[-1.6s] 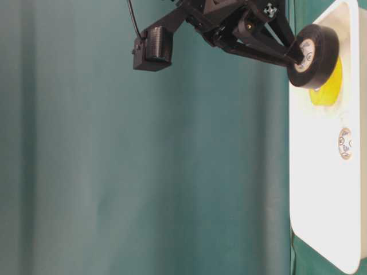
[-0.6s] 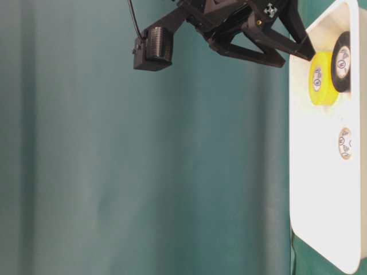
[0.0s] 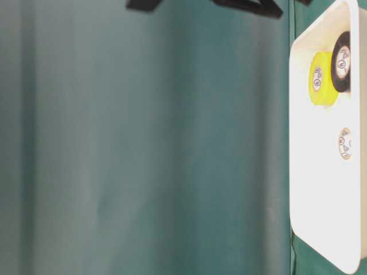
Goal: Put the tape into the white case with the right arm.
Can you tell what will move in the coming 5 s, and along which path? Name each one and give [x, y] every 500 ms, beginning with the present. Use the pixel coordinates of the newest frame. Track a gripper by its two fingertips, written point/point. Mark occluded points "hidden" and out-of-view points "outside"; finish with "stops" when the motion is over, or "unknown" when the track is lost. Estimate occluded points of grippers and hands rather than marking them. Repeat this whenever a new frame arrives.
robot's right gripper: [308, 1]/[286, 9] outside outside outside outside outside outside/[344, 91] outside outside outside outside

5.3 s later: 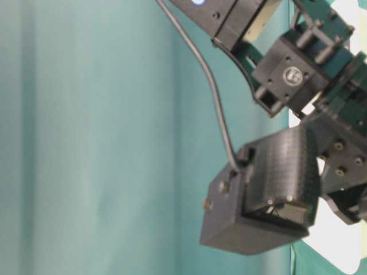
red tape roll: hidden hidden [366, 258] [308, 223] [281, 194] [292, 192] [327, 189] [329, 192] stops
robot's right gripper: outside outside outside [326, 226]/[321, 225] [293, 198]/[290, 196] [293, 199]/[290, 197] [302, 206]/[282, 192] [303, 132]/[281, 127] [302, 33]/[280, 41] outside outside

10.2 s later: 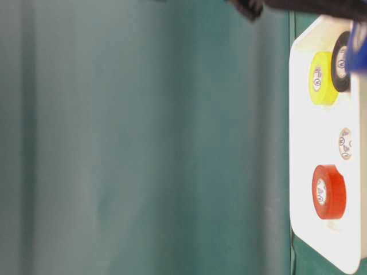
blue tape roll: [364, 44] [358, 109] [319, 125] [292, 128] [290, 129] [306, 133] [327, 137] stops
robot's right gripper: outside outside [340, 105]/[334, 107] [297, 124]/[294, 123] [300, 125]/[297, 125] [311, 127]/[288, 123] [310, 88]/[288, 89] outside/[281, 8] outside outside outside

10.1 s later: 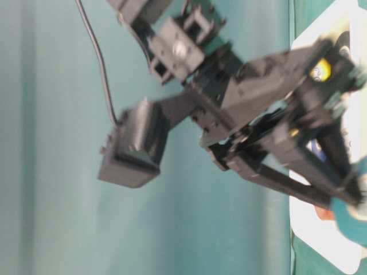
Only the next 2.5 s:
teal tape roll: [362, 203] [313, 195] [304, 193] [312, 196] [344, 207] [346, 205]
robot's right gripper: [366, 200]/[359, 200] [298, 194]/[294, 193] [288, 192]/[285, 191] [289, 193]/[280, 190] [298, 197]/[271, 187] [292, 139]/[266, 136]

